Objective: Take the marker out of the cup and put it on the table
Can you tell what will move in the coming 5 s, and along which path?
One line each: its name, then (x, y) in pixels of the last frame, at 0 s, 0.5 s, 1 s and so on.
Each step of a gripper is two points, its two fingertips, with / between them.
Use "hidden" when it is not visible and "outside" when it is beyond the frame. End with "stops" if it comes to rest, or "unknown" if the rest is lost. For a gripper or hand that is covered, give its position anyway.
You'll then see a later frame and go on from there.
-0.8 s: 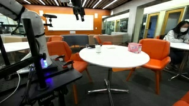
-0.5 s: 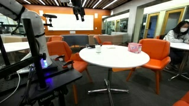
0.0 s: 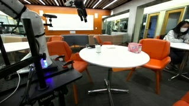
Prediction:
grey marker with black cap: (99, 48) (99, 48) (99, 48) (99, 48) (99, 48) (99, 48) (99, 48) (99, 48) (99, 48) (99, 46) (99, 44)
gripper: (87, 22)/(83, 21) (92, 31)/(91, 29) (96, 38)/(97, 36) (98, 42)/(99, 40) (98, 44)/(99, 43) (99, 46)/(100, 44) (99, 47)/(100, 46) (100, 48)/(101, 47) (100, 48)/(100, 47) (100, 43)/(100, 43) (103, 38)/(103, 37)

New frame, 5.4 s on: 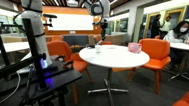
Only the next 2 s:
grey marker with black cap: (100, 42) (98, 48) (97, 52) (99, 55) (100, 57)
gripper: (103, 41)/(103, 40) (100, 47)/(100, 47) (100, 52)/(100, 52) (101, 55)/(101, 54) (103, 54)/(103, 51)

